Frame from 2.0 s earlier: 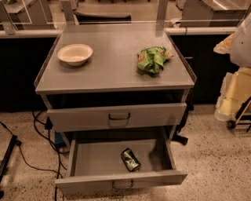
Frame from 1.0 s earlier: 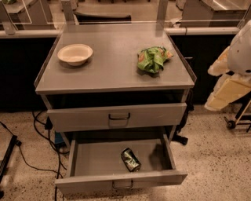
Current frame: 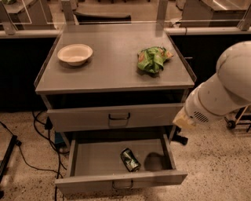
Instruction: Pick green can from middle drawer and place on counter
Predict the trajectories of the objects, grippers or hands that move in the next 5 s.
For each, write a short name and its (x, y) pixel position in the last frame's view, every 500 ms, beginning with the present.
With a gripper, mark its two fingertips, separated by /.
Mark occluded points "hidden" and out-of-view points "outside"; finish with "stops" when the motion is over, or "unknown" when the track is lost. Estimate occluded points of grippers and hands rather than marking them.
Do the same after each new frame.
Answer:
robot gripper with yellow fingers: (175, 123)/(184, 113) (163, 138)/(172, 128) (159, 144)/(169, 133) (155, 153)/(162, 144) (150, 158)/(157, 150) (148, 159)/(155, 151) (149, 160)/(155, 152) (145, 160)/(150, 154) (139, 159)/(145, 153) (134, 159)/(139, 153) (128, 160)/(134, 154)

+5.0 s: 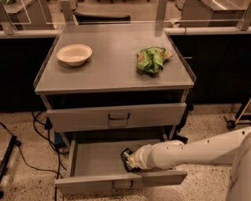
green can: (131, 160) (131, 160) (131, 160) (131, 160) (131, 160) (130, 160) (130, 160) (130, 160) (129, 160) (124, 153) (119, 141)
robot gripper with yellow fingers: (128, 160)/(134, 154) (126, 160)/(133, 153) (123, 162)/(131, 153) (120, 164)/(131, 152) (122, 164)/(133, 153) (124, 165)/(135, 154) (124, 168)/(135, 155) (124, 169)/(134, 157) (125, 169)/(134, 158) (122, 163)/(130, 151) (118, 150)/(125, 137)

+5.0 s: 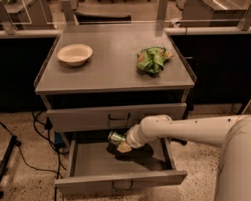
green can: (119, 141) (119, 143) (119, 143) (123, 143) (126, 139) (125, 131) (121, 124) (119, 117) (117, 101) (106, 79) (103, 71)
robot gripper with yellow fingers: (118, 150)/(125, 137) (120, 153)/(125, 138) (120, 153)/(125, 138) (124, 154)/(128, 137) (128, 150)/(131, 131) (129, 143)/(131, 123) (125, 135)/(127, 115) (123, 129)/(125, 109) (122, 114)/(123, 93) (112, 92)/(113, 71) (109, 83)/(110, 63)

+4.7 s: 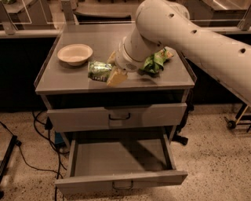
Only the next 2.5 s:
green can: (102, 72) (103, 70) (104, 69) (104, 67) (103, 62) (104, 63)
robot gripper with yellow fingers: (109, 84)/(109, 64) (109, 83)/(110, 62) (110, 81)/(111, 61) (110, 79)/(111, 59) (109, 73)/(109, 55) (110, 74)/(110, 56)

